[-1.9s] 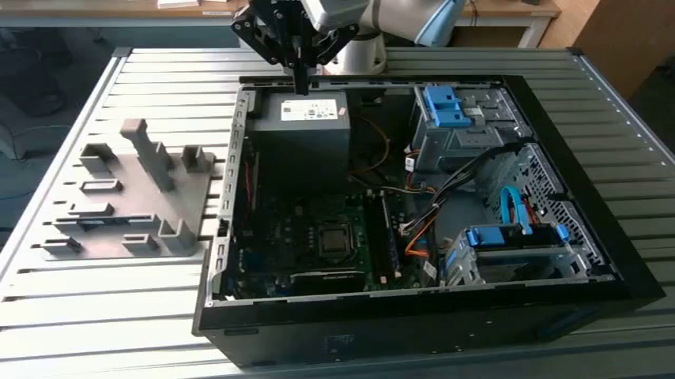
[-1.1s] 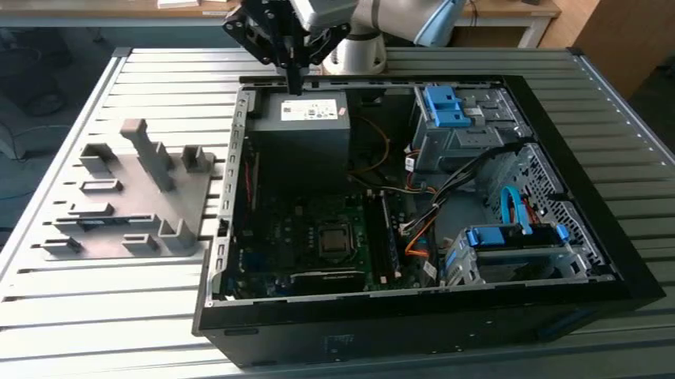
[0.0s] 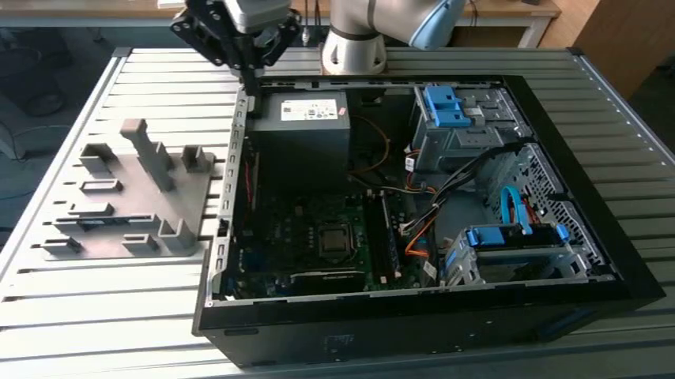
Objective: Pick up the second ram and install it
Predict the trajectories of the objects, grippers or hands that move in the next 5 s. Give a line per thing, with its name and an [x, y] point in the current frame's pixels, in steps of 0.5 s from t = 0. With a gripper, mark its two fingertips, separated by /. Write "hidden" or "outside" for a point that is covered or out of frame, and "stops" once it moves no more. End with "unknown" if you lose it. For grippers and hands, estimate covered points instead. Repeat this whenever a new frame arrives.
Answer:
gripper: [252, 94]/[252, 94] [233, 95]/[233, 95] [215, 96]/[215, 96] [198, 98]/[198, 98] [188, 101]/[188, 101] [181, 105]/[181, 105] [174, 109]/[174, 109] [167, 113]/[167, 113] [164, 117]/[164, 117] [162, 123]/[162, 123] [163, 130]/[163, 130]

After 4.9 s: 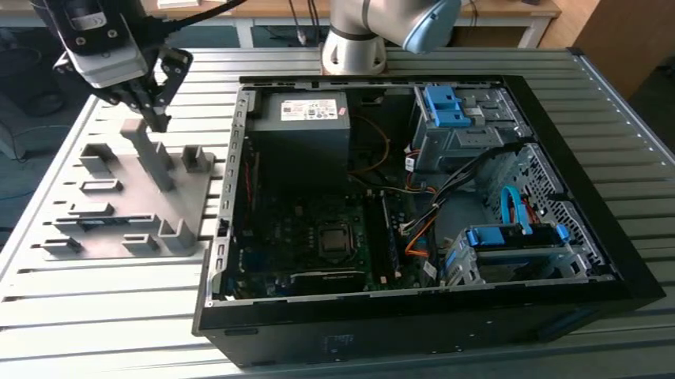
gripper: [162, 128]/[162, 128] [163, 134]/[163, 134] [164, 139]/[163, 139] [164, 143]/[164, 143] [166, 149]/[165, 149] [164, 155]/[163, 155] [149, 162]/[149, 162] [145, 168]/[145, 168] [137, 171]/[137, 171] [135, 174]/[135, 174] [123, 179]/[123, 179]

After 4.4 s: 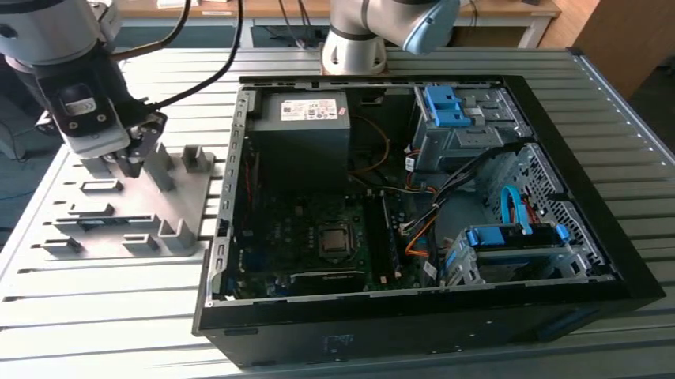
gripper: [135, 173]/[135, 173] [126, 179]/[126, 179] [113, 183]/[113, 183] [105, 188]/[105, 188] [100, 192]/[100, 192] [100, 196]/[100, 196] [103, 200]/[103, 200] [106, 204]/[106, 204] [109, 207]/[109, 207] [112, 211]/[112, 211] [115, 214]/[115, 214]

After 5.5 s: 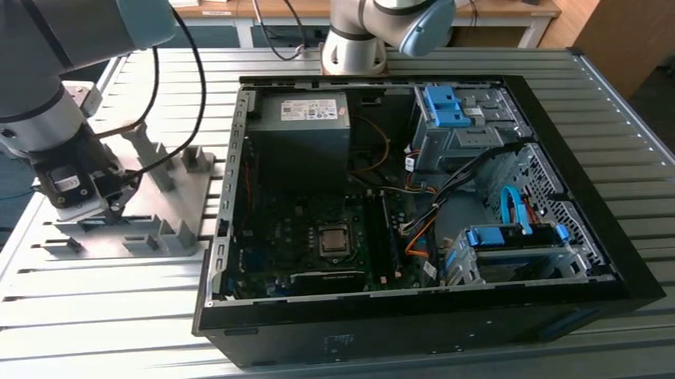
gripper: [117, 218]/[117, 218] [115, 219]/[115, 219] [112, 215]/[112, 215] [108, 211]/[108, 211] [106, 212]/[106, 212] [102, 214]/[102, 214] stops

